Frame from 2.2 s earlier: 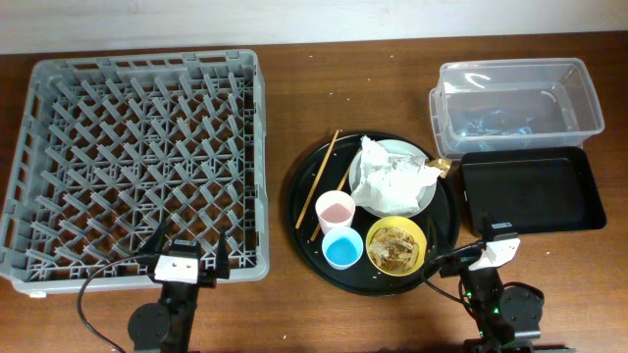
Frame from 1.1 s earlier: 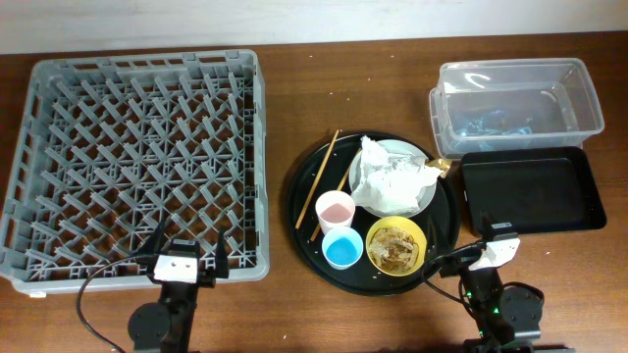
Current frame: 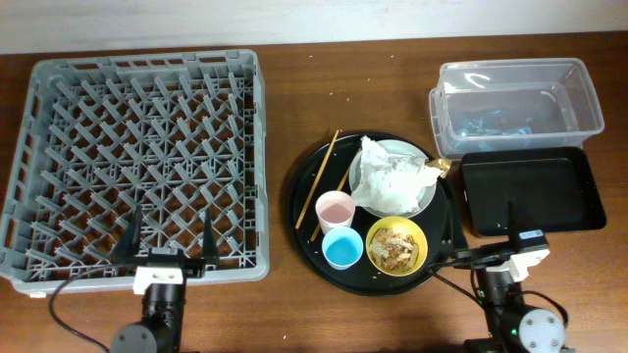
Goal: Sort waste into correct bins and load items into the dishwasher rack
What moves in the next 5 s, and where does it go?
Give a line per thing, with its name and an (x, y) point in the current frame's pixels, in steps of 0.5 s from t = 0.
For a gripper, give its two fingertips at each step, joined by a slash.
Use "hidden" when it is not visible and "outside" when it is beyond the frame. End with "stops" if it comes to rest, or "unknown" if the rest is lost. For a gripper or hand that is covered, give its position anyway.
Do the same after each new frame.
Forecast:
crumpled white napkin: (392, 178) (392, 178) (392, 178) hidden (501, 115) stops
gold wrapper: (414, 175) hidden hidden hidden (414, 175) (413, 179) (412, 183) (442, 154) (480, 116) (491, 96) hidden
robot's left gripper: (138, 209)/(202, 210) (133, 118)/(194, 124) (174, 145)/(220, 148) stops
robot's right gripper: (450, 202)/(505, 193) (423, 159)/(472, 150) (369, 197)/(401, 194) (392, 132)/(393, 132) (477, 87)/(514, 98) (385, 156)/(414, 165) (398, 180)/(409, 182) (392, 180)/(426, 190) (404, 196)/(405, 196) (504, 80)/(518, 91) (399, 125)/(442, 132)

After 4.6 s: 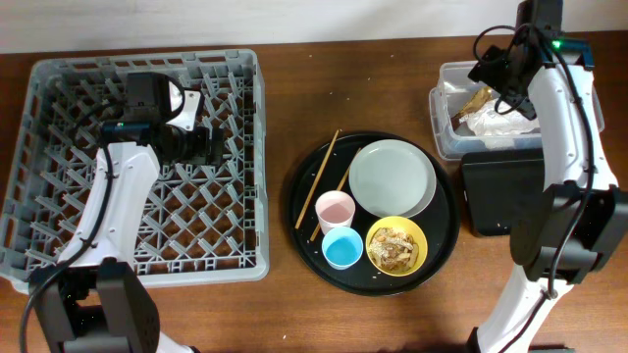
yellow bowl: (396, 246) (396, 246) (396, 246) (424, 206) (496, 171) (519, 160) (548, 157) (541, 164) (444, 195) (424, 216) (405, 237)
food scraps: (394, 249) (394, 249) (394, 249) (422, 211) (507, 180) (518, 194) (527, 202) stops
blue cup: (342, 248) (342, 248) (342, 248) (351, 253) stops
robot's right gripper: (481, 78)/(520, 105) (389, 164)/(428, 169) (364, 229)/(383, 236) (389, 236)/(389, 236) (477, 166)/(477, 166) (522, 166)/(522, 166) (564, 161)/(564, 162) (543, 158)/(543, 158) (435, 196)/(435, 196) (385, 242)/(390, 242) (381, 159)/(424, 167)

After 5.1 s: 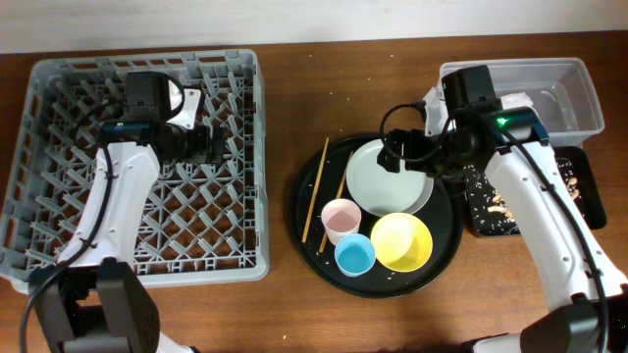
pink cup: (341, 220) (341, 220) (341, 216) (332, 128) (337, 75) (329, 77) (291, 97) (280, 95) (252, 83) (240, 99) (235, 121)
wooden chopstick: (337, 202) (337, 202) (328, 199) stops
robot's left gripper: (175, 143)/(221, 146) (210, 106)/(253, 111) (204, 106)/(247, 110) (261, 99)/(289, 100) (293, 108)/(291, 91) (300, 115)/(299, 89) (296, 109)/(294, 90) (295, 109)/(292, 89) (284, 105)/(281, 87) (198, 93)/(229, 95) (208, 121)/(250, 127)
robot's right gripper: (379, 160)/(422, 167) (346, 176)/(373, 177) (358, 213)/(365, 213) (366, 103)/(366, 103) (378, 62)/(379, 62) (354, 76)/(354, 76) (301, 99)/(301, 99) (295, 92)/(296, 92) (313, 85)/(328, 86) (362, 126)/(390, 132) (366, 129)/(393, 135)

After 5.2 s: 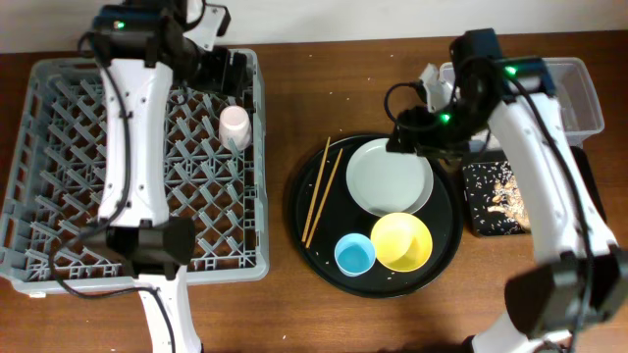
blue cup: (354, 255) (345, 176) (337, 105) (327, 96) (287, 115) (266, 129) (245, 142) (228, 156) (231, 169) stops
robot's left gripper: (201, 81)/(247, 87) (202, 74)/(250, 79) (276, 102)/(275, 81) (297, 120)/(295, 96) (305, 119)/(303, 95) (302, 116)/(300, 96) (205, 106)/(219, 98) (209, 151)/(241, 156) (237, 97)/(280, 105) (334, 189)/(367, 208) (367, 219)/(386, 232)
robot's right gripper: (385, 146)/(412, 151) (367, 243)/(368, 242) (349, 100)/(349, 100) (354, 93)/(354, 93) (303, 112)/(304, 112) (302, 106)/(323, 113) (330, 106)/(349, 118) (347, 127)/(374, 139) (414, 162)/(465, 170) (425, 181)/(466, 194) (428, 182)/(469, 196)

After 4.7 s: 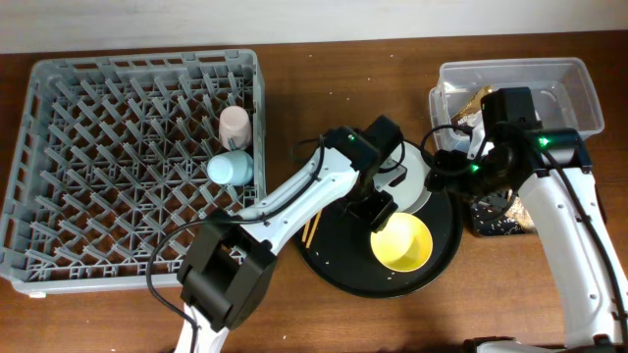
yellow bowl: (401, 241) (390, 244) (225, 94) (166, 47) (179, 64) (180, 68) (182, 76) (186, 88) (202, 102) stops
pale grey plate: (390, 177) (390, 177) (390, 177) (390, 177) (390, 177) (390, 177) (390, 177) (390, 177) (390, 177) (386, 165) (339, 112)
robot's left gripper: (357, 206)/(385, 225) (376, 233)/(377, 234) (177, 82)/(177, 82) (158, 57)/(158, 57) (165, 66)/(165, 66) (170, 69)/(171, 70) (168, 65)/(168, 65) (186, 80)/(187, 81) (276, 61)/(313, 78) (356, 162)/(365, 166) (285, 72)/(285, 72)
robot's right gripper: (427, 182)/(467, 196) (429, 182)/(470, 195) (430, 173)/(471, 186) (434, 173)/(476, 186) (435, 174)/(478, 186) (436, 173)/(479, 186) (438, 173)/(481, 186) (439, 173)/(484, 186) (437, 168)/(481, 181) (474, 149)/(520, 169) (473, 146)/(522, 166)

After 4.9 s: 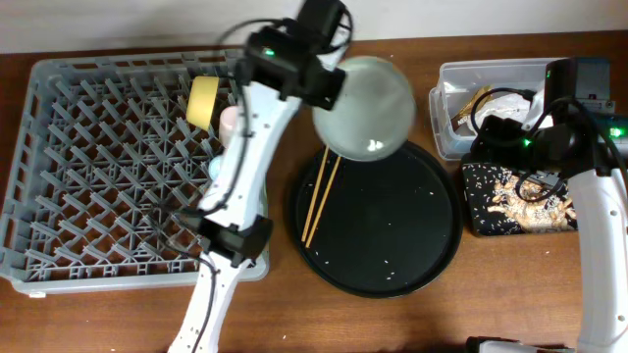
pale grey plate: (364, 109) (241, 124) (170, 140) (179, 159) stops
wooden chopstick: (315, 189) (315, 189) (315, 189) (315, 189) (315, 189) (274, 189) (223, 188) (202, 188) stops
wooden chopstick: (324, 198) (324, 198) (324, 198) (324, 198) (324, 198) (324, 198) (324, 198) (324, 198) (322, 180) (280, 174) (204, 187)
robot's left gripper: (326, 90)/(326, 90) (119, 119)/(119, 119) (128, 134)/(156, 136) (190, 91)/(229, 87) (321, 163)/(340, 169) (317, 174)/(318, 174) (184, 126)/(185, 126) (277, 138)/(302, 143) (326, 196)/(330, 198) (223, 121)/(223, 121) (165, 132)/(206, 130)
robot's right gripper: (473, 148)/(521, 167) (473, 143)/(523, 162) (472, 145)/(523, 163) (317, 154)/(351, 157) (426, 130)/(463, 145) (426, 133)/(465, 148) (428, 133)/(468, 146) (428, 135)/(470, 148) (428, 138)/(471, 151) stops

